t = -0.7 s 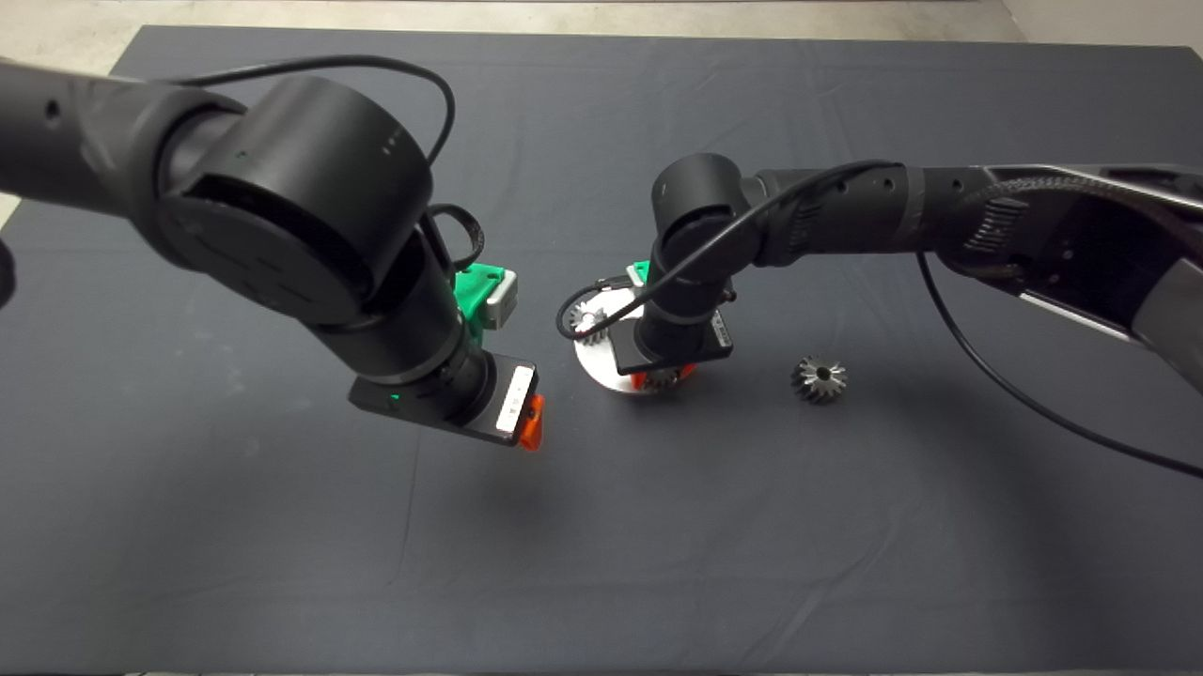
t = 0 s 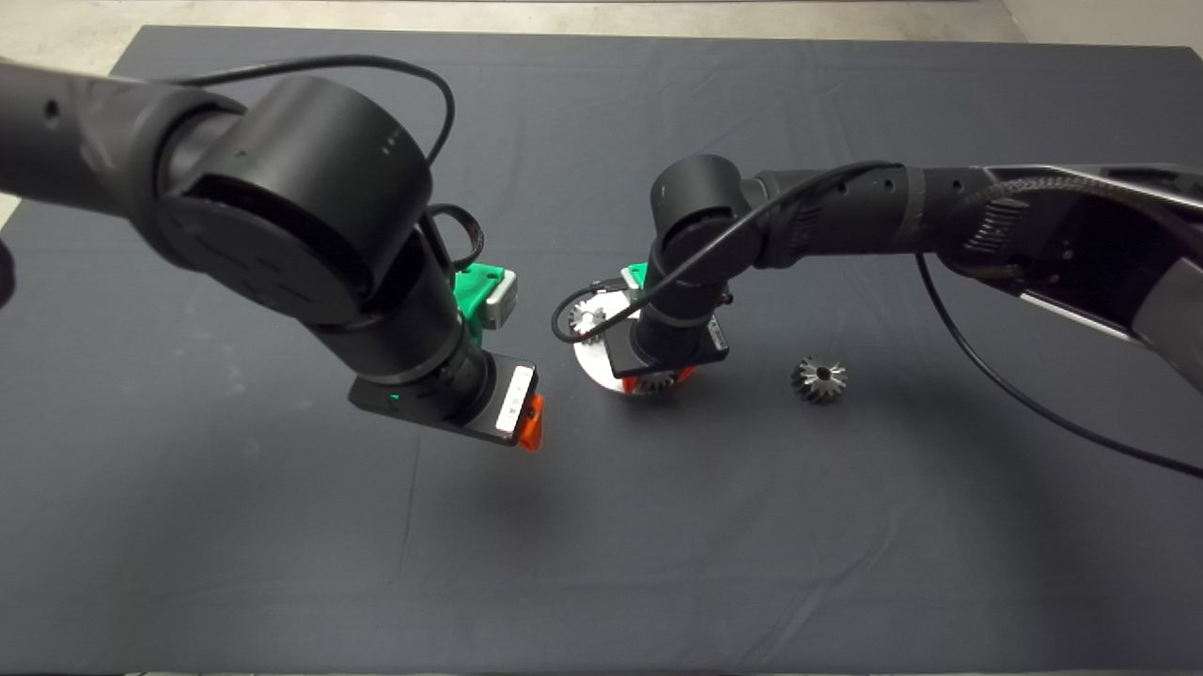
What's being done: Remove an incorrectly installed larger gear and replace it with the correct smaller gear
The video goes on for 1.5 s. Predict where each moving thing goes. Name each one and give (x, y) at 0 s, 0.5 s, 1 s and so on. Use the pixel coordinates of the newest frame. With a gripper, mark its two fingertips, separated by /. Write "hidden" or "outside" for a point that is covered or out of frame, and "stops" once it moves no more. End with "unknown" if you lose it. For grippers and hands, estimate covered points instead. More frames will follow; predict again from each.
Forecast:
robot's left gripper: (434, 422)/(527, 439) (432, 422)/(525, 438) (404, 448)/(500, 466) (371, 519)/(477, 538)
robot's right gripper: (632, 387)/(671, 380) (629, 326)/(684, 316) (699, 299)/(773, 277) (863, 354)/(947, 322)

